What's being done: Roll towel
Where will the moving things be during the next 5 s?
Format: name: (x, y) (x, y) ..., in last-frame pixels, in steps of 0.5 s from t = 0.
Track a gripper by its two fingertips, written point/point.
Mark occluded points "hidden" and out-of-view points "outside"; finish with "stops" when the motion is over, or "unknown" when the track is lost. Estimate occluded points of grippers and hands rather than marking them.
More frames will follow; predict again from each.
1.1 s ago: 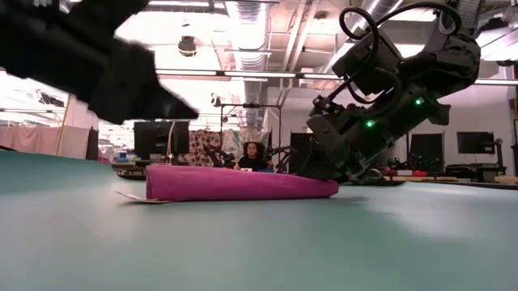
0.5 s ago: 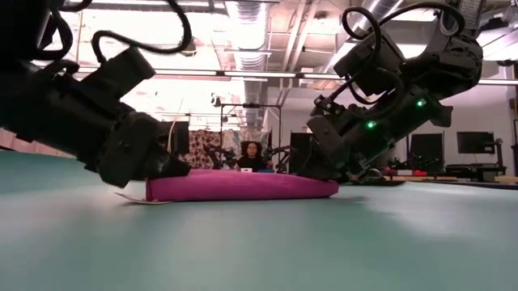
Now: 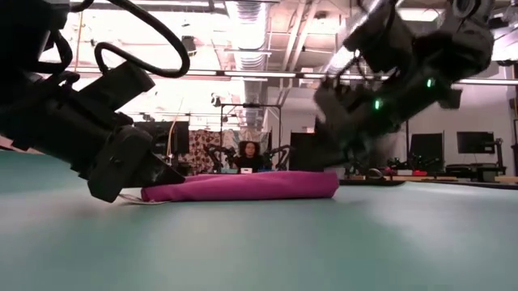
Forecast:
rolled magenta towel: (242, 187) (253, 188) (264, 188) (275, 189) (278, 190) stops
left gripper: (184, 181)/(184, 179) (193, 172)/(193, 169) (202, 163)/(202, 160) (210, 154)/(210, 151) (216, 167)/(216, 164) (221, 179)/(221, 176) (215, 177)/(215, 174) (193, 152)/(193, 149) (207, 178)/(207, 175) (206, 183)/(206, 180) (184, 127)/(184, 124)
right gripper: (295, 168)/(295, 165) (289, 173)/(289, 170) (284, 178)/(284, 176) (278, 184)/(278, 181) (281, 171)/(281, 168) (284, 159)/(284, 156) (287, 162)/(287, 159) (289, 190)/(289, 187) (289, 190)/(289, 187) (289, 190)/(289, 188) outside

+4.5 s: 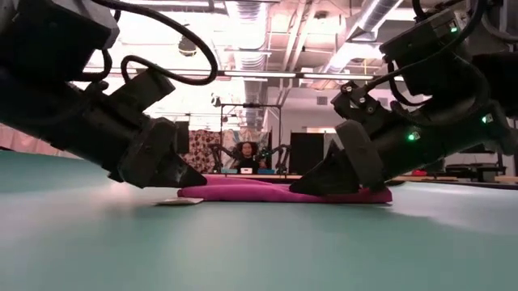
left gripper: (206, 183)/(206, 180) (184, 127)/(184, 124) (162, 71)/(162, 68) (143, 31)/(143, 28) (138, 54)/(138, 52) (133, 78)/(133, 76) (129, 92)/(129, 90) stops
right gripper: (289, 190)/(289, 188) outside outside outside outside outside (409, 83)/(410, 75) stops

